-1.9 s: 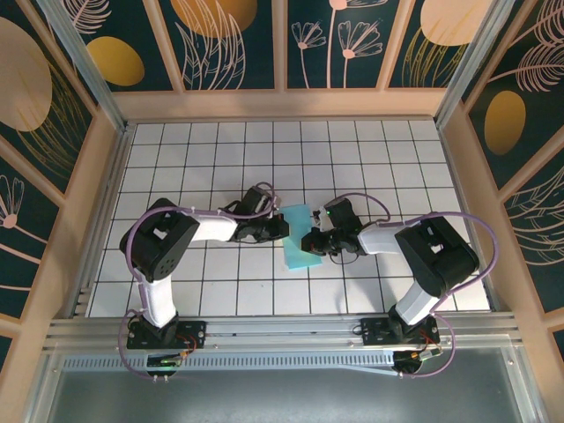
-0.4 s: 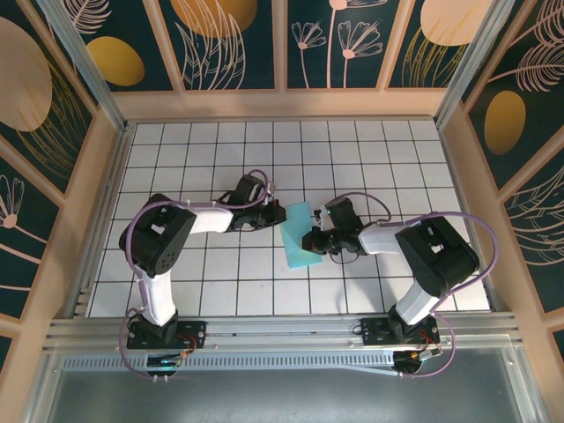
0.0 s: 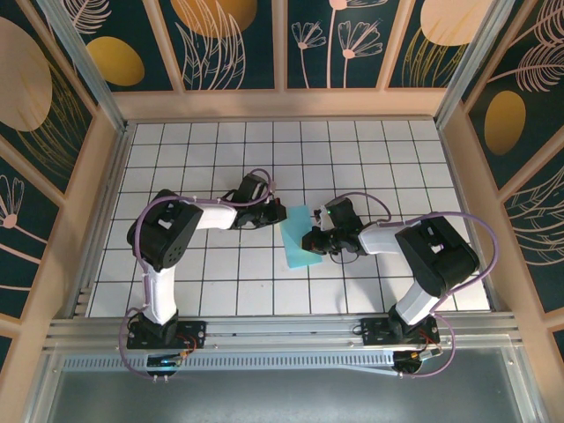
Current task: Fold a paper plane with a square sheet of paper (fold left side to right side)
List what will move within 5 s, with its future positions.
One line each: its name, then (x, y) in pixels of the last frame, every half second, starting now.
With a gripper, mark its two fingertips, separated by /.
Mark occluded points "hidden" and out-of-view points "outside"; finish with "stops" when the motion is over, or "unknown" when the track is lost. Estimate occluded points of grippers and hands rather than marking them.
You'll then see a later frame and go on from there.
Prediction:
robot's left gripper: (285, 216)/(285, 216) (279, 209)/(279, 209) (270, 206)/(270, 206) (285, 225)/(285, 225) stops
robot's right gripper: (302, 247)/(303, 247) (302, 247)/(303, 247) (302, 247)/(303, 247) (301, 247)/(301, 247) (300, 246)/(301, 246) (307, 232)/(315, 236) (313, 252)/(324, 257) (310, 260)/(321, 264) (307, 257)/(317, 262) (304, 250)/(314, 255) (304, 234)/(312, 239)

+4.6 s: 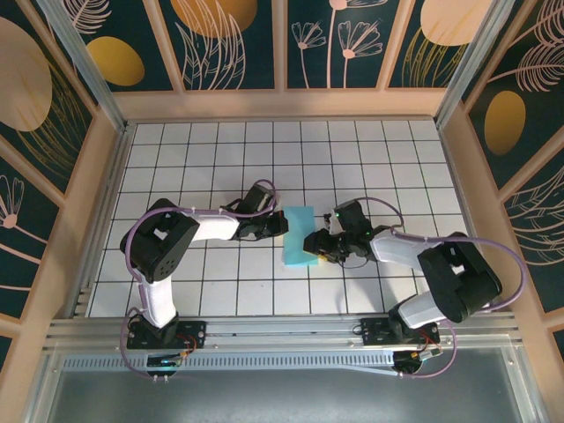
robot's left gripper: (285, 229)/(285, 229) (286, 229)/(286, 229) (286, 229)/(286, 229) (280, 223)/(286, 223) (293, 243)/(305, 247) (306, 251)/(322, 263) (300, 247)/(313, 258) (306, 251)/(309, 253) (310, 253)/(310, 253) (307, 247)/(307, 247) (310, 250)/(310, 250)
robot's right gripper: (304, 249)/(313, 254) (304, 232)/(312, 237) (307, 232)/(312, 234) (310, 233)/(310, 233) (310, 231)/(310, 231) (311, 231)/(311, 231) (311, 230)/(311, 231) (311, 228)/(311, 228) (317, 208)/(323, 213) (334, 230)/(335, 230) (319, 257)/(319, 257)

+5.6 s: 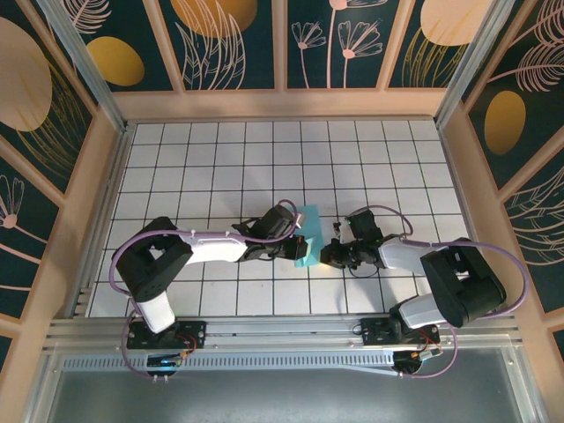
robot's left gripper: (305, 250)/(305, 250) (299, 245)/(299, 245) stops

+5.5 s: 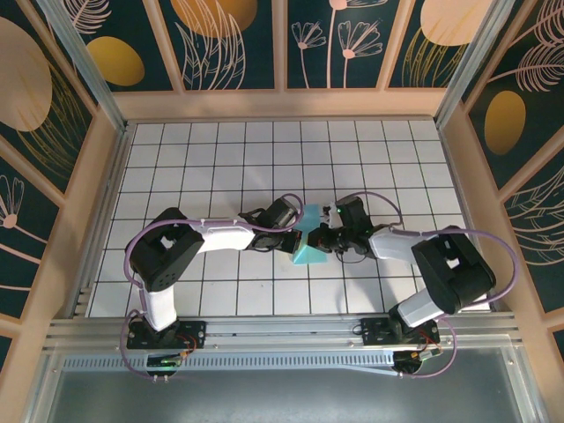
robot's left gripper: (296, 243)/(296, 243) (296, 243)/(296, 243) (296, 243)/(296, 243) (293, 241)/(295, 242) (292, 238)/(293, 238) (302, 254)/(302, 254) (301, 257)/(301, 257) stops

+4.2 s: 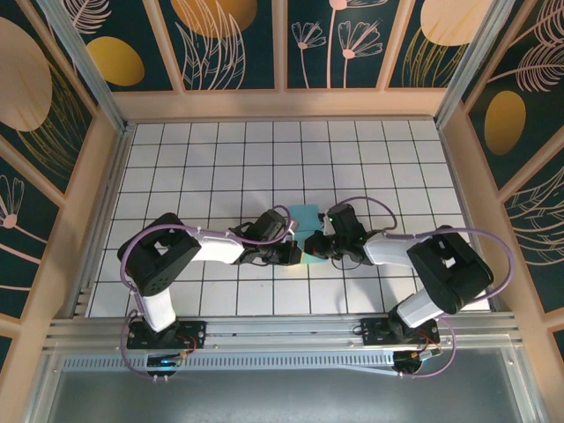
robot's right gripper: (304, 249)/(304, 249) (303, 249)/(303, 249) (304, 248)/(304, 248) (309, 242)/(310, 242) (319, 234)/(319, 234) (316, 232)/(316, 232) (310, 235)/(310, 235) (321, 227)/(321, 227) (316, 225)/(316, 225) (311, 235)/(311, 236) (311, 236)/(311, 236)

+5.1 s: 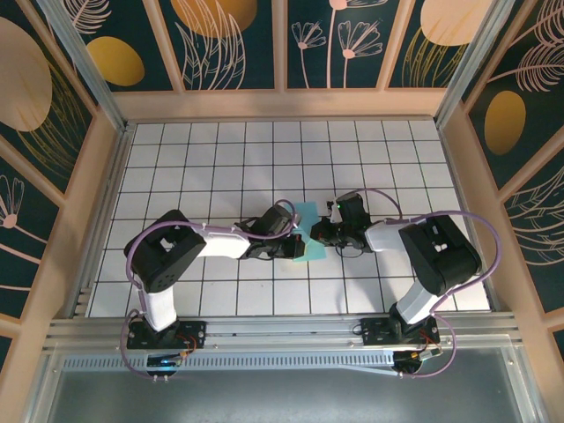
light blue folded paper: (306, 232) (305, 232) (306, 231) (306, 231) (306, 231) (304, 229) (301, 226) (300, 224) (300, 211) (310, 176) (303, 168)
robot's left gripper: (303, 251)/(303, 251) (296, 260)/(296, 260) (287, 252)/(289, 253) (284, 232)/(293, 232) (289, 233)/(297, 232) (292, 230)/(292, 230) (287, 227)/(287, 227) (282, 226)/(288, 225) (264, 212)/(280, 208) (254, 188)/(270, 187) (285, 185)/(292, 185)
robot's right gripper: (311, 235)/(311, 235) (311, 235)/(311, 235) (311, 228)/(311, 229) (321, 216)/(331, 221) (325, 225)/(336, 230) (319, 229)/(328, 234) (304, 223)/(314, 228) (299, 219)/(303, 221) (304, 212)/(304, 212) (322, 173)/(322, 173) (309, 169)/(309, 169)

